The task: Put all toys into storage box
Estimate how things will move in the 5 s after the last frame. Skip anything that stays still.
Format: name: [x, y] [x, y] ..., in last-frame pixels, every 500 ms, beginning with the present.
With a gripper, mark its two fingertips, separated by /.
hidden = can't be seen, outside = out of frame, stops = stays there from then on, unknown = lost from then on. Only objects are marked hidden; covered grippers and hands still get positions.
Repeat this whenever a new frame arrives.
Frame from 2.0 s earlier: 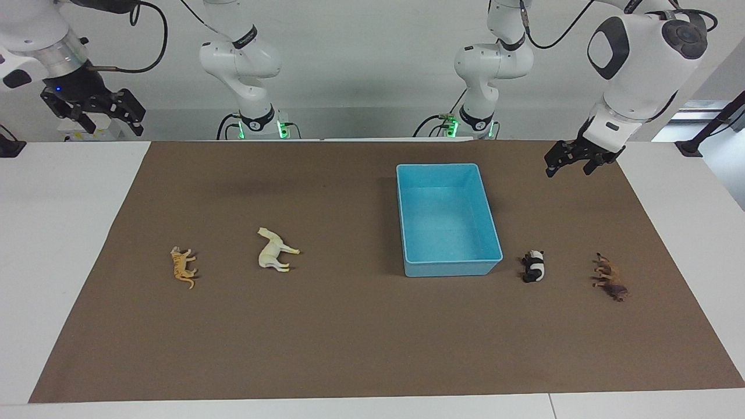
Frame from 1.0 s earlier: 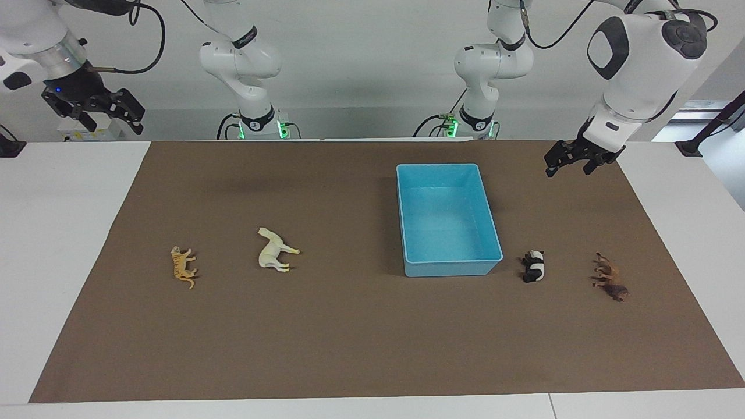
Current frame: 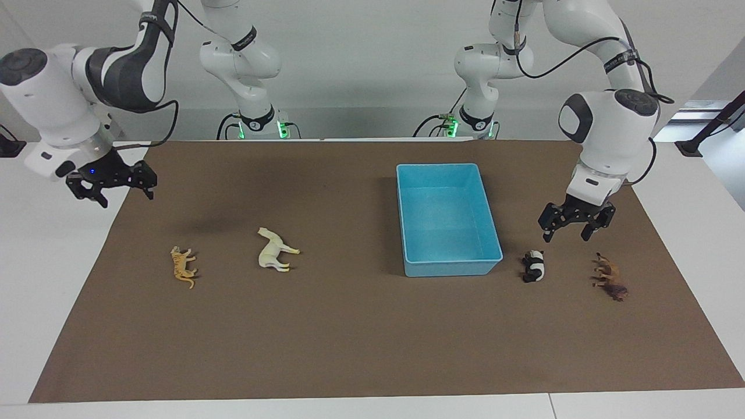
orange toy tiger: [183, 267] [183, 267] [183, 267] [183, 267] [182, 267] [180, 267] [242, 241] [365, 212] [434, 210] [440, 226] [431, 226]
black and white toy panda: [533, 267] [533, 267] [533, 267] [533, 267] [533, 267] [533, 267] [535, 268] [546, 266] [550, 256] [526, 237] [496, 234]
robot's left gripper: [548, 255]/[583, 254] [536, 267]/[572, 267] [526, 266]/[560, 266] [523, 269]/[557, 269] [527, 276]/[560, 276] [524, 275]/[557, 275] [528, 277]/[550, 277] [536, 274]/[555, 274] [532, 253]/[551, 252] [516, 234]/[536, 233] [449, 219]/[477, 215]
robot's right gripper: [115, 224]/[156, 216] [143, 258]/[181, 248] [160, 272]/[195, 262] [168, 269]/[201, 258] [175, 268]/[195, 262] [166, 266]/[188, 260] [227, 229]/[251, 228] [368, 200]/[391, 203] [439, 220]/[461, 221] [421, 211]/[454, 220] [288, 240]/[323, 252]

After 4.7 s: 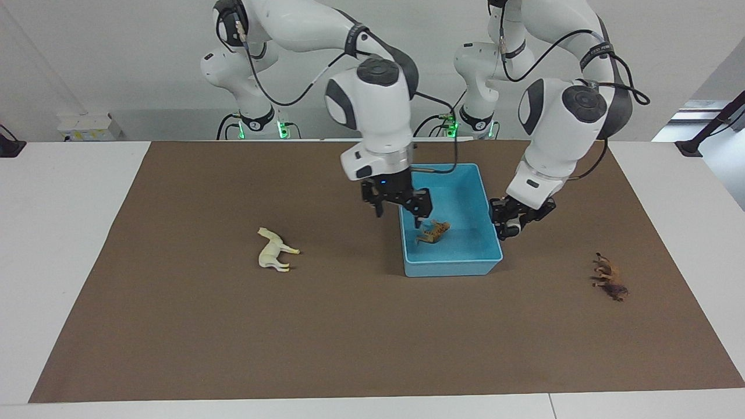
orange toy tiger: [434, 233] [428, 221] [424, 212] stops
cream toy horse: [275, 250] [275, 250] [275, 250] [274, 251] [274, 250] [295, 231] [381, 211] [439, 206] [447, 225] [448, 235] [448, 235]
black and white toy panda: [510, 226] [483, 241] [463, 253] [463, 253] [463, 253] [463, 253] [463, 253] [463, 253] [467, 254] stops
brown toy lion: [610, 279] [610, 279] [610, 279] [610, 279] [610, 279] [610, 279] [610, 279] [611, 279] [610, 279] [577, 260] [521, 230]
robot's left gripper: [490, 228]/[508, 227] [445, 216]/[478, 210] [554, 233]/[591, 234] [607, 246]/[646, 249] [610, 273]/[648, 274] [597, 276]/[632, 277] [593, 276]/[627, 277] [596, 278]/[620, 279] [600, 279]/[612, 280] [599, 260]/[611, 259] [494, 226]/[505, 223]
robot's right gripper: [357, 220]/[393, 230] [266, 248]/[299, 260] [250, 249]/[280, 260] [252, 252]/[282, 258] [265, 259]/[279, 261] [297, 235]/[300, 236] [421, 214]/[423, 214] [443, 214]/[457, 216] [427, 205]/[460, 211] [352, 225]/[386, 237] [211, 238]/[241, 256]

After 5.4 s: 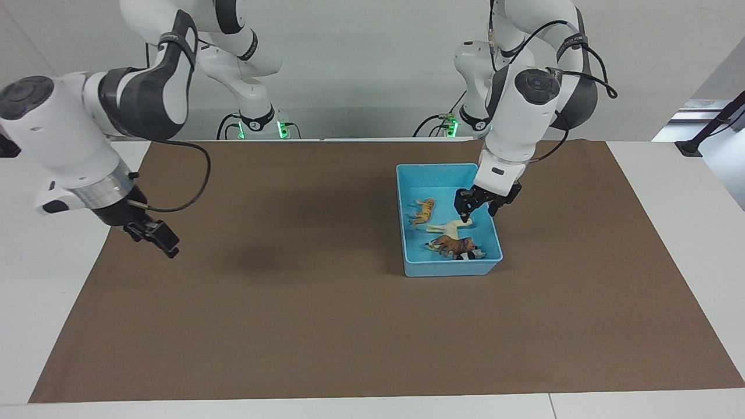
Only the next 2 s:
brown toy lion: [453, 246] [433, 250] stops
robot's left gripper: [466, 221]/[490, 215] [506, 219]/[540, 212] [576, 171]/[612, 167] [569, 160]/[605, 157] [570, 165]/[606, 162]
robot's right gripper: [146, 238]/[177, 254] [80, 203]/[122, 203] [87, 126]/[131, 124] [95, 131]/[140, 131] [92, 130]/[138, 130]

